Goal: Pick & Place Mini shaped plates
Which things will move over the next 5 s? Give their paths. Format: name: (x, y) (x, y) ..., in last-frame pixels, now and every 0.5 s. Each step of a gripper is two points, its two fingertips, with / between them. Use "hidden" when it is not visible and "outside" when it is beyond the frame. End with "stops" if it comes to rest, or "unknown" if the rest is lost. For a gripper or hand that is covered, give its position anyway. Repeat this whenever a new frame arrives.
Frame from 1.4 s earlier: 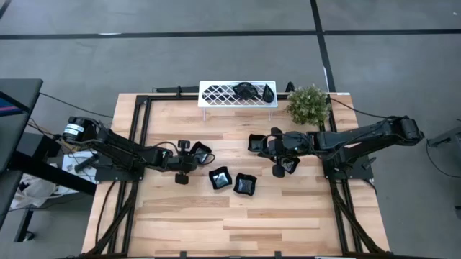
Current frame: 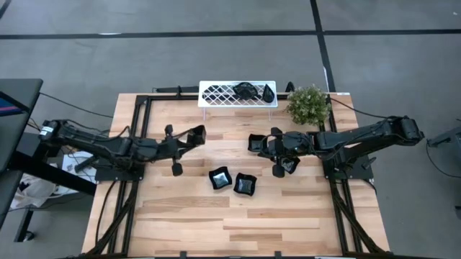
black square mini plate: (196, 136) (200, 128) (204, 120) (207, 112) (208, 95) (210, 91) stops
robot's left gripper: (196, 146)/(196, 146) (198, 138)/(198, 138) (208, 129)/(208, 129) (210, 121)/(210, 121) (212, 102)/(212, 102) (213, 102)/(213, 102) (212, 93)/(213, 96) (212, 92)/(213, 95) (206, 109)/(207, 112) (211, 167)/(210, 171) (224, 179)/(224, 185)

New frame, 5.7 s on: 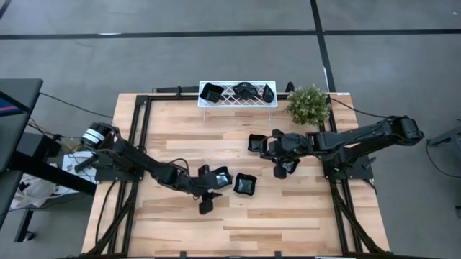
black square mini plate: (220, 178) (220, 178) (220, 178) (220, 178) (220, 177) (219, 177) (220, 173) (220, 157) (215, 123) (209, 98) (209, 92)
robot's left gripper: (221, 188)/(221, 194) (220, 186)/(221, 192) (218, 185)/(219, 191) (216, 183)/(217, 189) (216, 183)/(217, 189) (216, 185)/(217, 187) (218, 184)/(218, 184) (219, 170)/(219, 170) (213, 134)/(213, 134) (207, 109)/(207, 109) (204, 99)/(204, 100)

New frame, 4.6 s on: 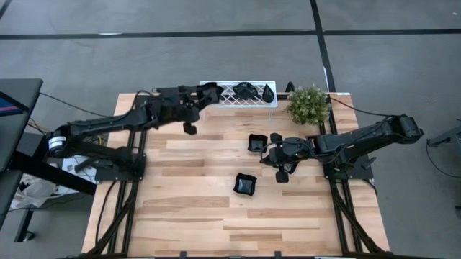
robot's left gripper: (206, 106)/(206, 106) (204, 99)/(204, 99) (208, 101)/(208, 101) (208, 99)/(208, 100) (207, 98)/(207, 98) (207, 96)/(206, 97) (206, 93)/(206, 97) (210, 105)/(210, 109) (221, 162)/(219, 167) (237, 177)/(236, 183) (238, 172)/(237, 179)
robot's right gripper: (260, 163)/(260, 163) (260, 163)/(260, 163) (260, 163)/(260, 163) (260, 163)/(260, 163) (260, 163)/(260, 163) (260, 163)/(260, 163) (260, 163)/(260, 163) (260, 163)/(260, 163) (261, 164)/(261, 164) (263, 169)/(263, 169) (265, 172)/(265, 172)

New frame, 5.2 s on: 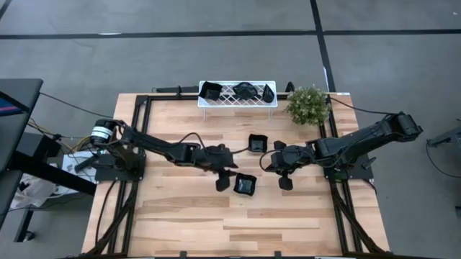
black square mini plate: (245, 184) (245, 184) (245, 184) (245, 184) (245, 184) (245, 185) (244, 185) (241, 189) (242, 178) (225, 127) (210, 94)
robot's left gripper: (238, 168)/(238, 174) (237, 170)/(238, 175) (235, 164)/(238, 168) (237, 172)/(240, 176) (236, 176)/(239, 180) (235, 177)/(238, 180) (236, 177)/(238, 180) (239, 178)/(239, 178) (240, 167)/(240, 167) (219, 119)/(219, 119) (200, 85)/(200, 85)

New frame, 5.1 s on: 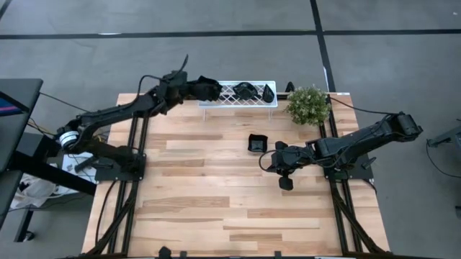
robot's left gripper: (199, 83)/(199, 83) (203, 79)/(203, 79) (204, 79)/(205, 79) (203, 78)/(207, 79) (223, 145)/(224, 149) (216, 163)/(216, 167) (216, 163)/(217, 167) (216, 164)/(217, 169) (216, 167)/(216, 171) (208, 158)/(209, 163) (213, 148)/(214, 152)
robot's right gripper: (266, 172)/(266, 172) (266, 172)/(266, 172) (266, 172)/(266, 172) (266, 172)/(266, 172) (266, 172)/(266, 172) (266, 172)/(266, 172) (266, 172)/(266, 172) (266, 172)/(266, 172) (266, 172)/(266, 172) (266, 172)/(266, 172) (257, 166)/(257, 166)

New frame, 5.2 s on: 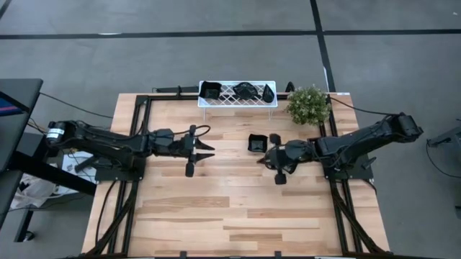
robot's left gripper: (215, 150)/(214, 154) (215, 150)/(215, 155) (226, 153)/(226, 157) (245, 150)/(244, 156) (252, 147)/(252, 154) (257, 151)/(257, 158) (254, 149)/(254, 156) (255, 150)/(255, 156) (253, 150)/(253, 156) stops
robot's right gripper: (257, 164)/(257, 164) (272, 151)/(272, 151) (278, 167)/(279, 161) (283, 171)/(284, 163) (288, 172)/(288, 166) (291, 178)/(291, 172) (287, 177)/(286, 171) stops

